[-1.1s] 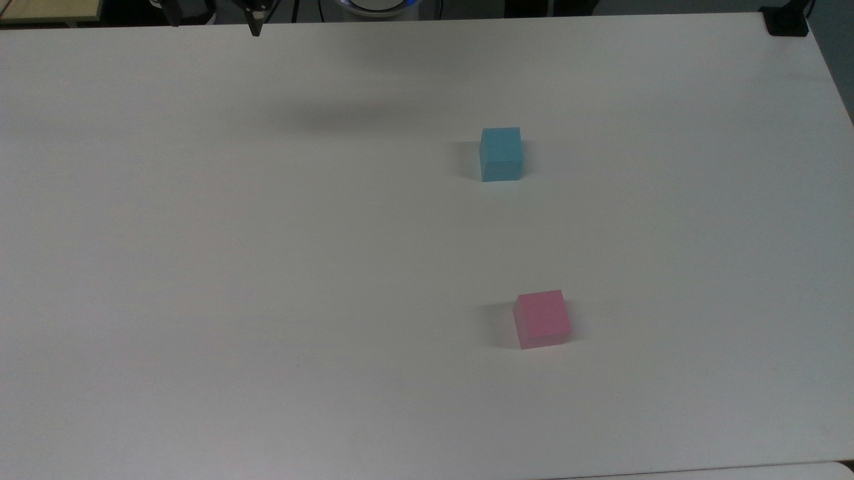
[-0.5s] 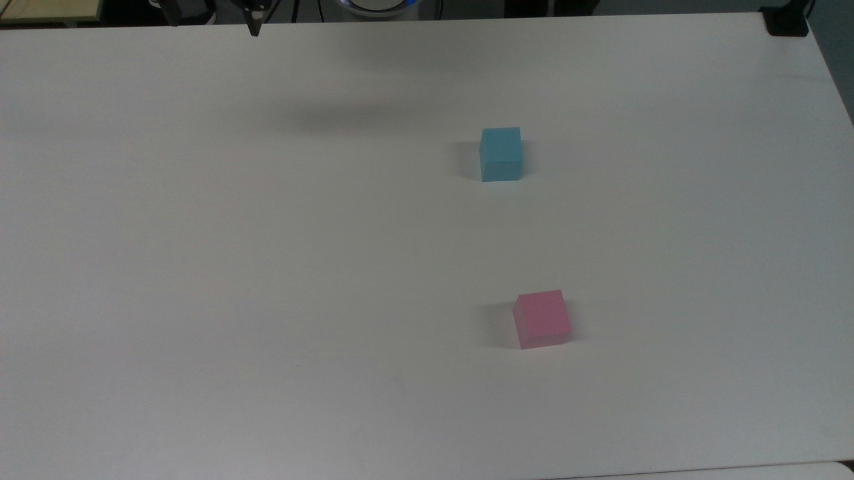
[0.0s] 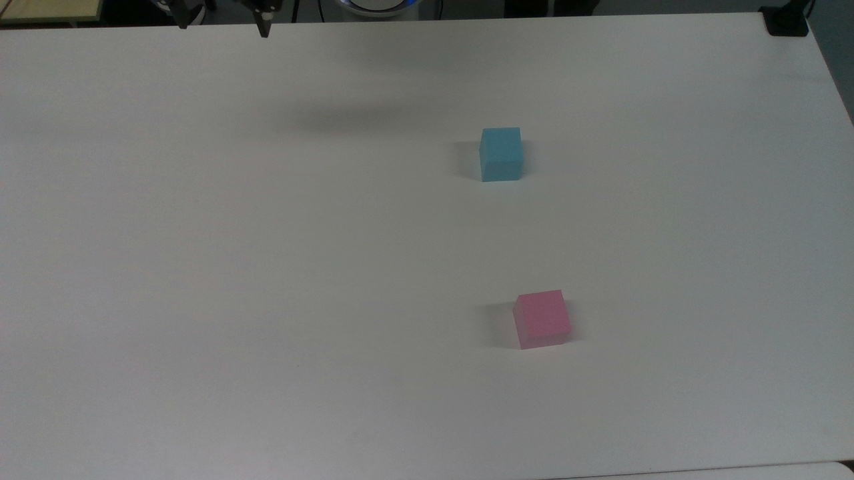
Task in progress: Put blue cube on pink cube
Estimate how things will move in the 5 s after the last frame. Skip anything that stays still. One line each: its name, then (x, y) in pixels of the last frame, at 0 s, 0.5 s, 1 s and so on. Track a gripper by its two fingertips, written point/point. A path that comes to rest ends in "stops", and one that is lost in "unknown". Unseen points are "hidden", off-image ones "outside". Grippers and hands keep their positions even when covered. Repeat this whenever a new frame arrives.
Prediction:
blue cube: (500, 155) (500, 155) (500, 155) (500, 155) (500, 155) (500, 155) (498, 154) (495, 150) (495, 117) (487, 51) (501, 109)
gripper: (190, 26)/(265, 34) (219, 34)/(294, 39) (272, 46)/(346, 49) (380, 57)/(449, 54) (477, 119)/(539, 122) (479, 170)/(533, 171) (473, 169)/(525, 170) (475, 163)/(511, 163) (475, 121)/(510, 121) (464, 52)/(503, 51) (476, 114)/(517, 112)

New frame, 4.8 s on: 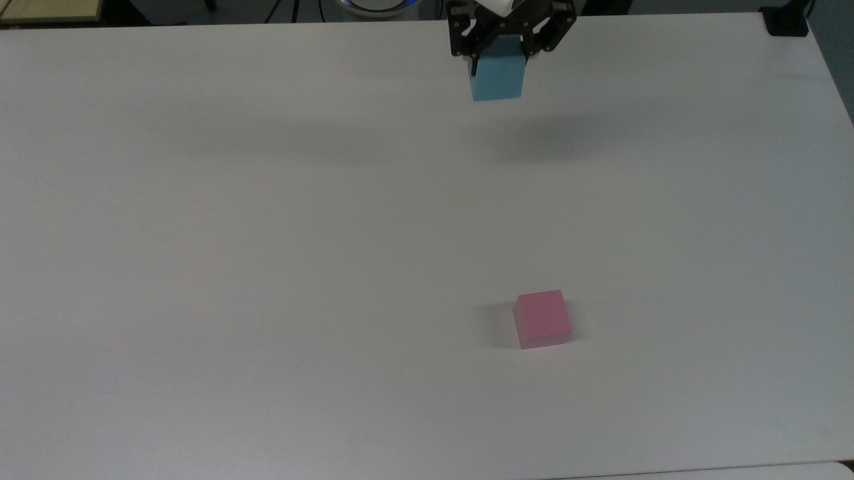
blue cube: (496, 69) (507, 156) (515, 216) (526, 248) (540, 269) (548, 276) (548, 293) (554, 292) stops
gripper: (474, 74)/(514, 73) (486, 163)/(527, 160) (494, 217)/(536, 215) (499, 249)/(541, 246) (520, 272)/(560, 268) (528, 278)/(568, 274) (529, 295)/(568, 292) (535, 294)/(575, 291) (523, 291)/(587, 288) (521, 273)/(592, 272) (459, 174)/(526, 181)

